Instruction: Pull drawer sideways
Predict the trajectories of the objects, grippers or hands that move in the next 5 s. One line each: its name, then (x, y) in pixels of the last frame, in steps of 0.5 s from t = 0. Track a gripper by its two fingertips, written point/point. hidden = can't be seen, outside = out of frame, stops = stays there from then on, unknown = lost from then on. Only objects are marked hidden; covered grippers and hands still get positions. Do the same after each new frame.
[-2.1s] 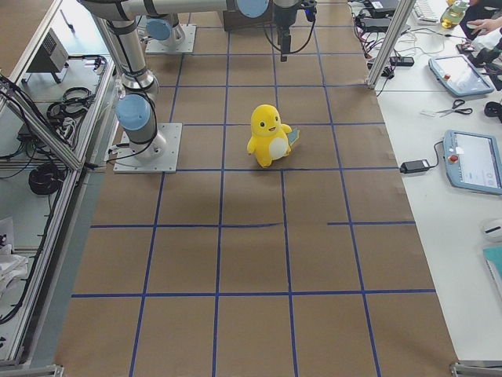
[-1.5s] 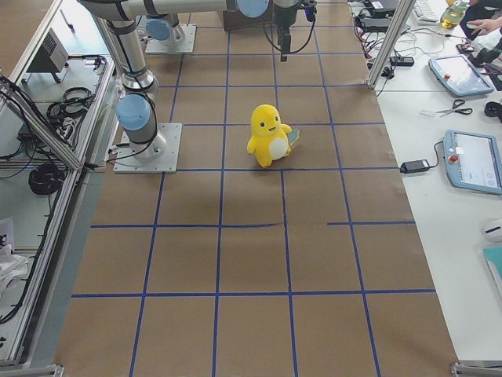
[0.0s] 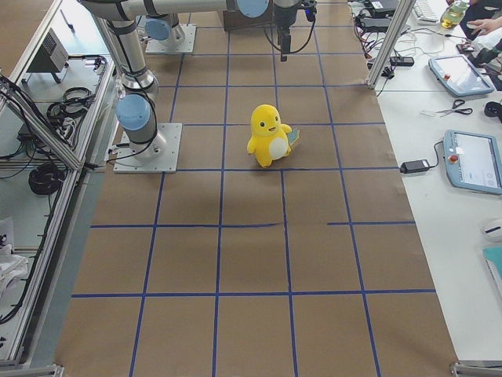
robot's left gripper: outside outside/(261, 15) (251, 1)/(250, 19) (250, 2)/(248, 20) outside/(252, 13) outside/(254, 6) outside/(254, 4) outside/(255, 6) outside/(256, 5) outside outside

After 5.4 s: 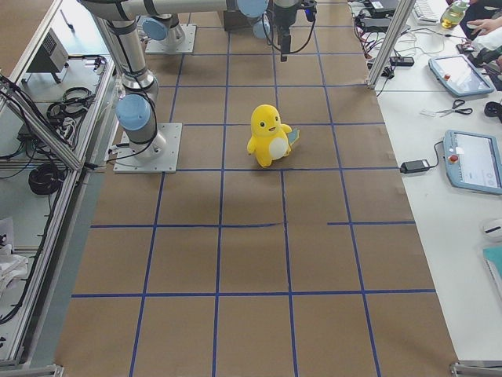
robot's left gripper: outside/(258, 0) outside/(259, 2) outside/(260, 3) (261, 2)/(260, 6) (261, 4)/(260, 8) stops

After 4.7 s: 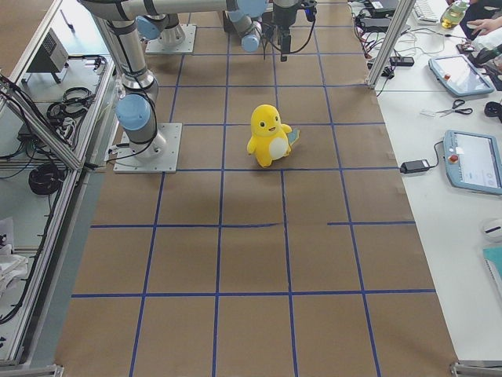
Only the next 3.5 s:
robot's left gripper: (263, 7)/(261, 11) (263, 5)/(262, 12) outside/(260, 14) outside/(262, 11) outside/(264, 7) outside outside outside

